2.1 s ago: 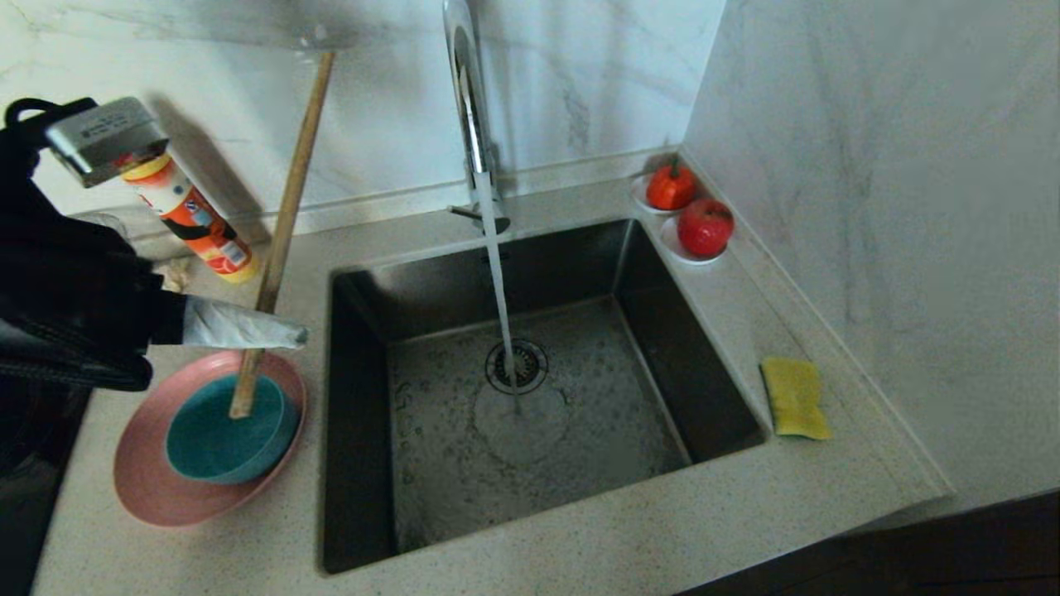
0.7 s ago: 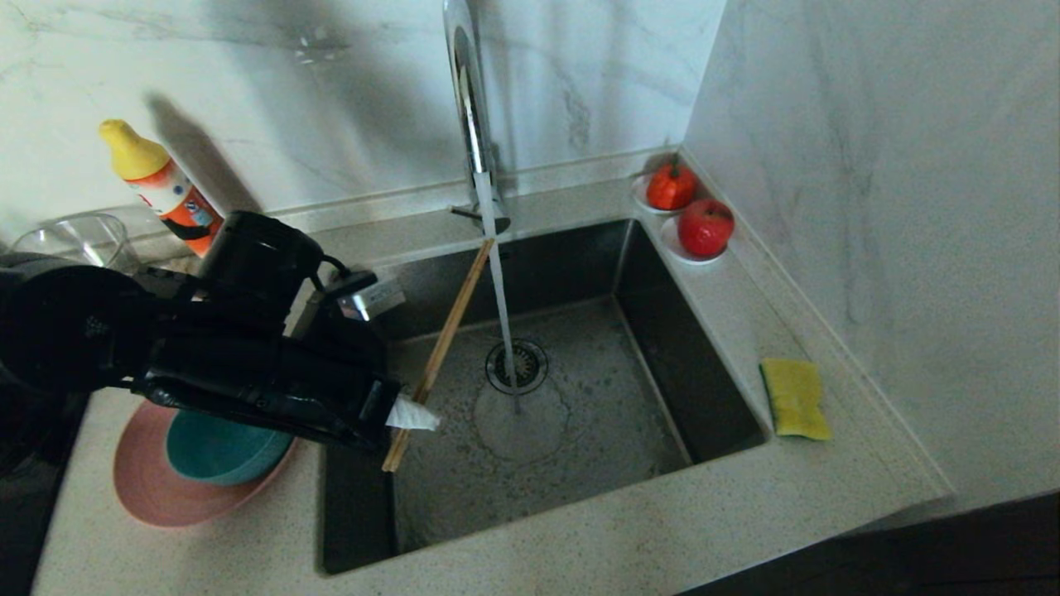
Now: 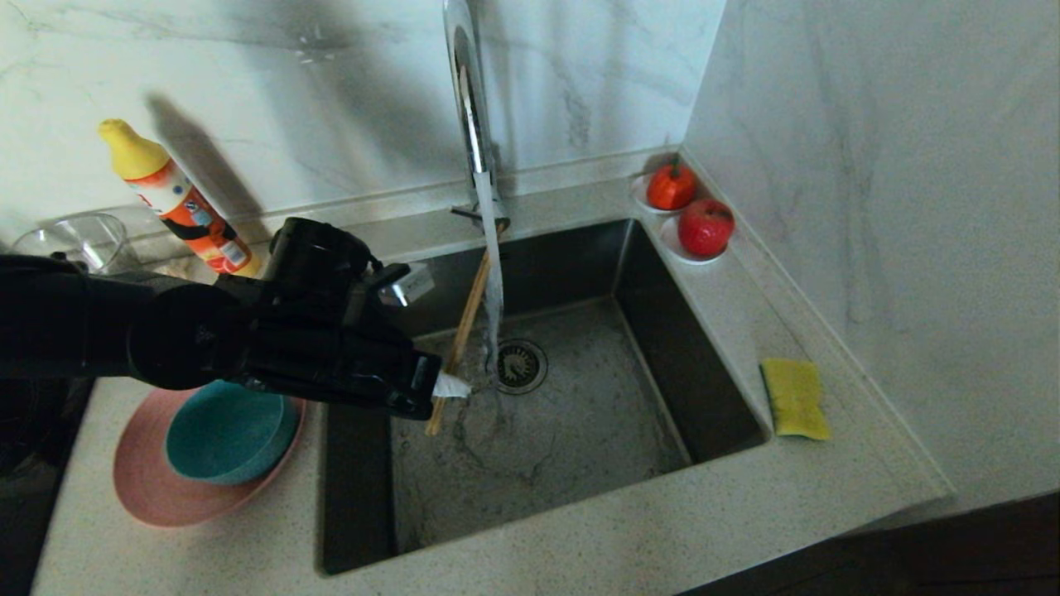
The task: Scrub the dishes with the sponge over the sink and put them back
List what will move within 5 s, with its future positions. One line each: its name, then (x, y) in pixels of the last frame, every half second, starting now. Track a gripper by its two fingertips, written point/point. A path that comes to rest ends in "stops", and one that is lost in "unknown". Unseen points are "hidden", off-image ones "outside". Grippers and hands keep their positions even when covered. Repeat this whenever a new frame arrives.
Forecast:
wooden chopstick: (459, 341) (479, 325) (460, 339) (401, 352) (313, 398) (304, 442) (264, 378) (106, 252) hidden hidden hidden
wooden chopstick: (465, 341) (484, 327) (465, 339) (408, 352) (323, 398) (314, 440) (274, 375) (117, 246) hidden hidden hidden
robot's left gripper: (459, 385)/(464, 386) (478, 380)/(483, 382) (459, 388)/(465, 390) (396, 407)/(403, 408) (299, 469)/(308, 470) (300, 500)/(309, 500) (283, 449)/(293, 447) (149, 337)/(161, 333) outside/(0, 232) outside outside

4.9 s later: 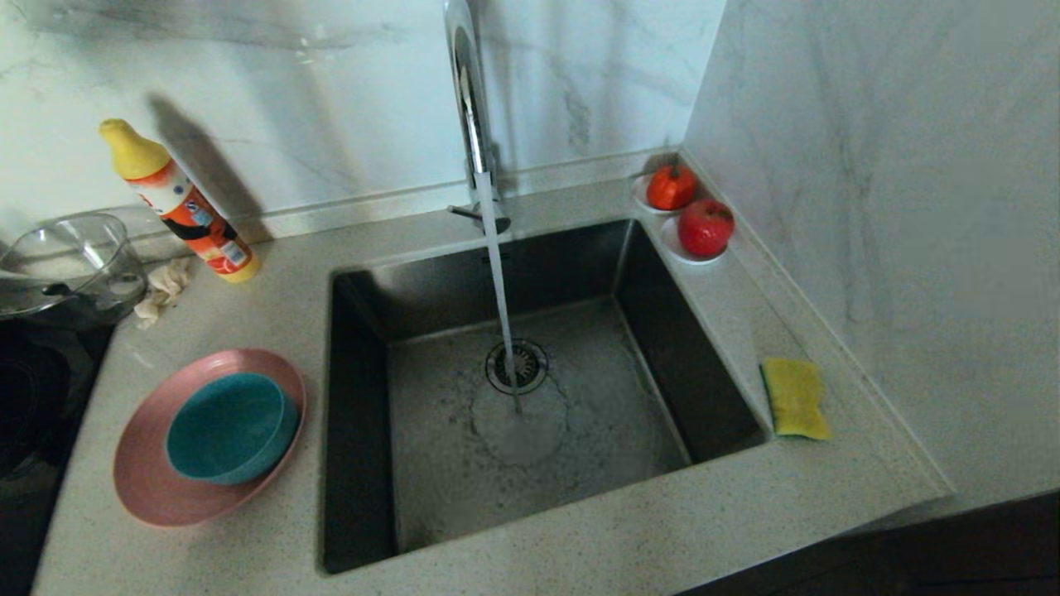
robot's left gripper: outside outside outside outside outside outside outside/(5, 236) outside/(18, 211) outside outside outside

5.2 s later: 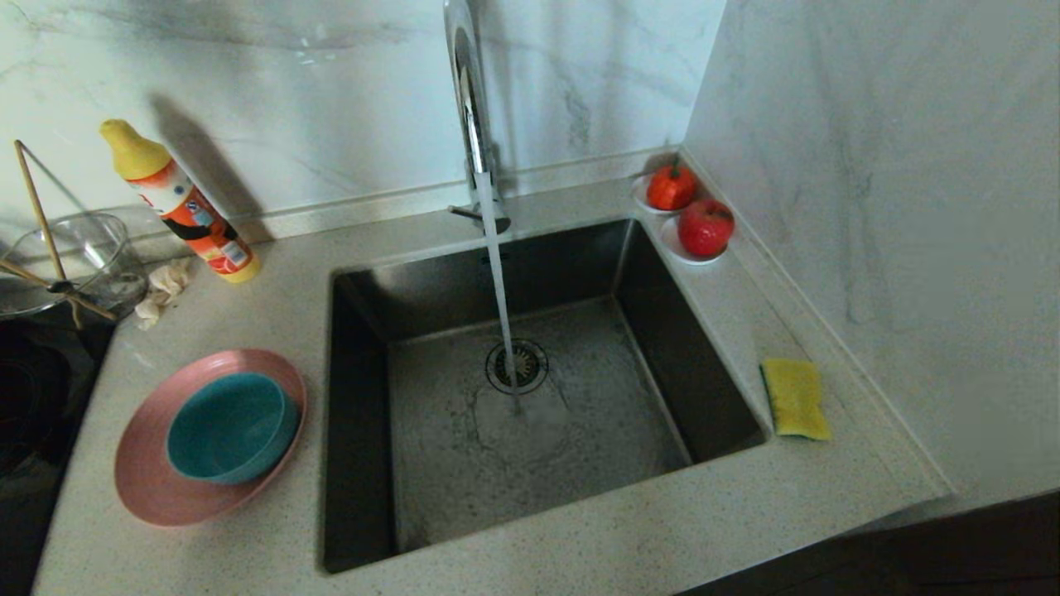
robot's left gripper: outside outside/(71, 562) (8, 583)/(129, 522) (16, 541)/(134, 486) (53, 519)/(164, 470) (91, 473)/(191, 426) (128, 449)/(221, 402) (132, 437)/(224, 395) (141, 428)/(232, 394) (151, 422)/(243, 392) (147, 417)/(240, 389)

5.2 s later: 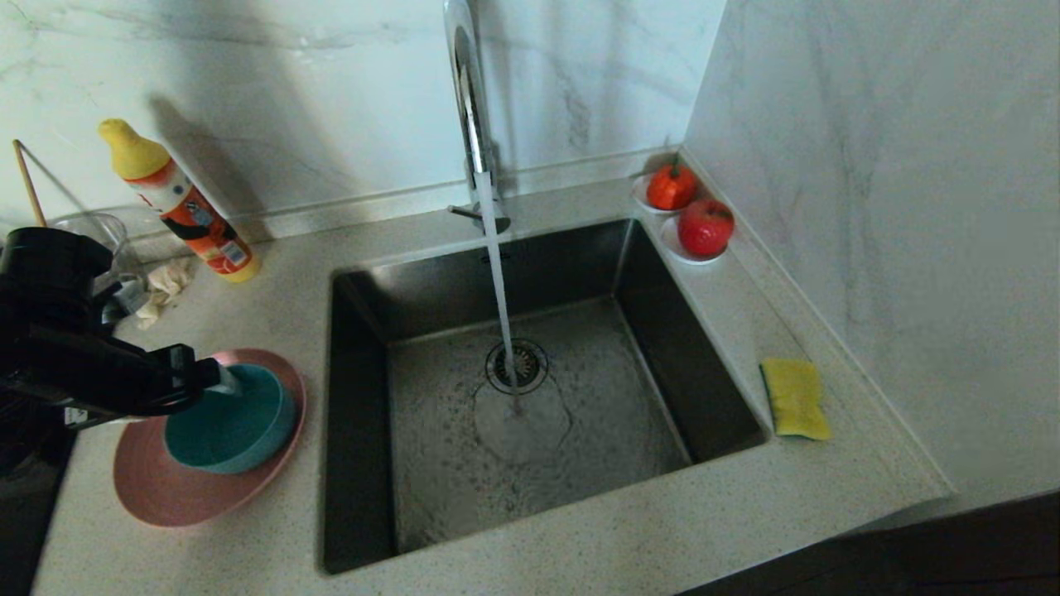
teal bowl: (230, 419) (230, 419) (229, 416) (227, 415) (222, 414) (223, 392) (205, 349) (169, 281) (164, 265) (188, 292) (195, 317)
robot's left gripper: (140, 414)/(235, 386) (134, 416)/(231, 386) (126, 419)/(224, 384) (130, 423)/(227, 388) (155, 415)/(205, 397) (182, 408)/(185, 407) (163, 367)/(165, 366) (113, 298)/(116, 297) (123, 265)/(126, 264) (154, 313)/(156, 312) (156, 329)/(159, 328)

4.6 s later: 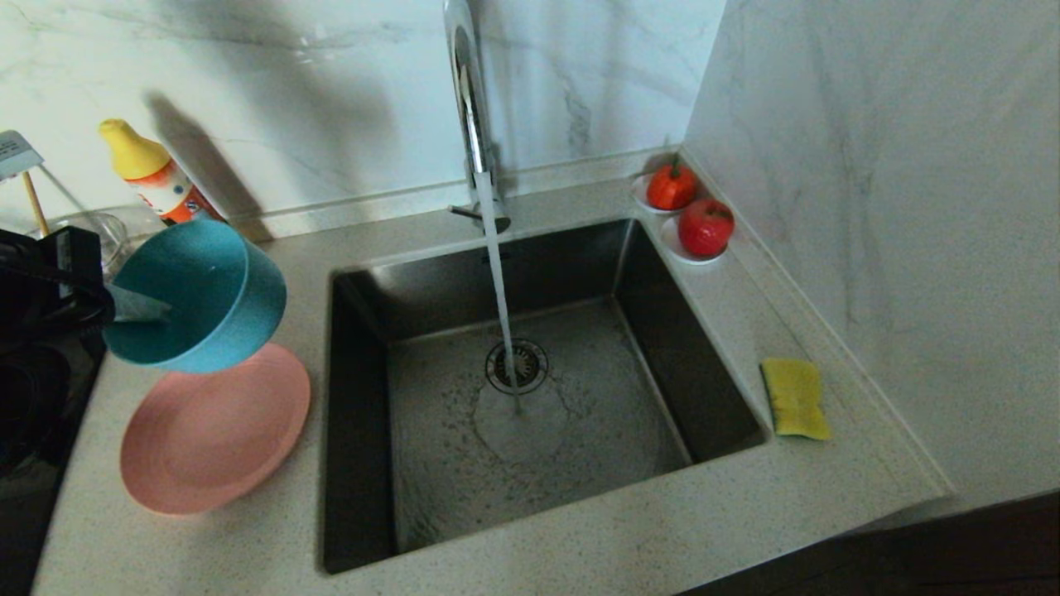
teal bowl: (194, 298) (195, 321) (195, 326) (199, 338) (206, 356) (213, 372) (217, 370) (220, 374) stops
robot's left gripper: (156, 314)/(159, 313) (158, 335)/(161, 334) (159, 340)/(162, 339) (154, 342)/(157, 341) (159, 347)/(162, 346) (177, 385)/(180, 384) (185, 378)/(187, 377) (184, 390)/(187, 389) stops
robot's right gripper: outside outside outside outside outside (927, 424)/(928, 424) (858, 416)/(867, 415) (801, 418)/(858, 411) (773, 399)/(847, 398) (765, 388)/(846, 391) (767, 391)/(853, 400)

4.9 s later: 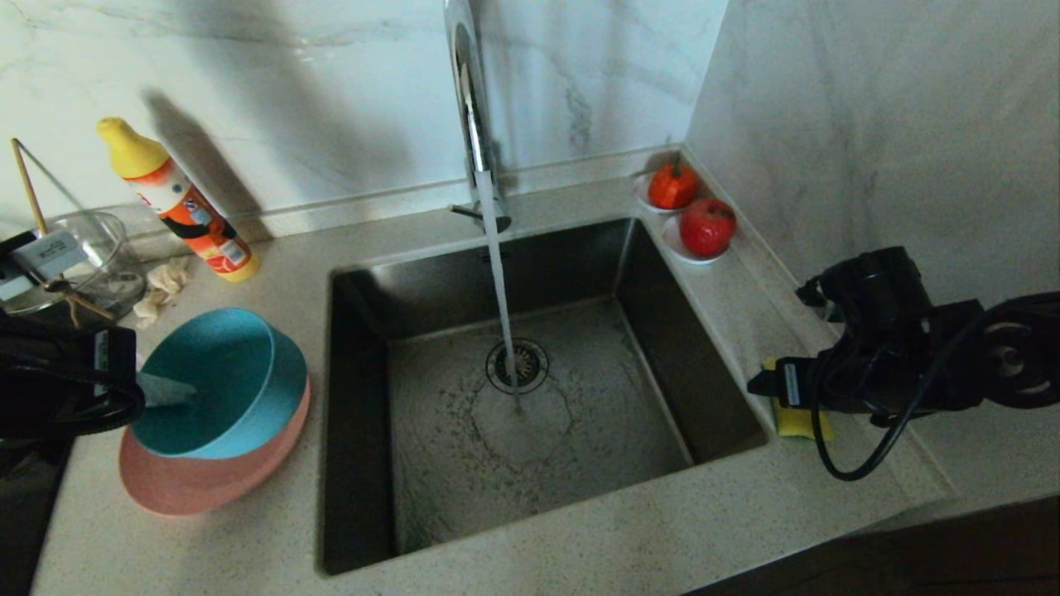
robot's right gripper: (766, 389)/(851, 396) (764, 389)/(853, 405) (752, 390)/(839, 411) (749, 399)/(837, 423) (741, 401)/(829, 425) (746, 413)/(839, 439) (742, 419)/(835, 447) (741, 412)/(833, 439) (739, 405)/(829, 432) (742, 401)/(832, 427) (740, 391)/(828, 417)

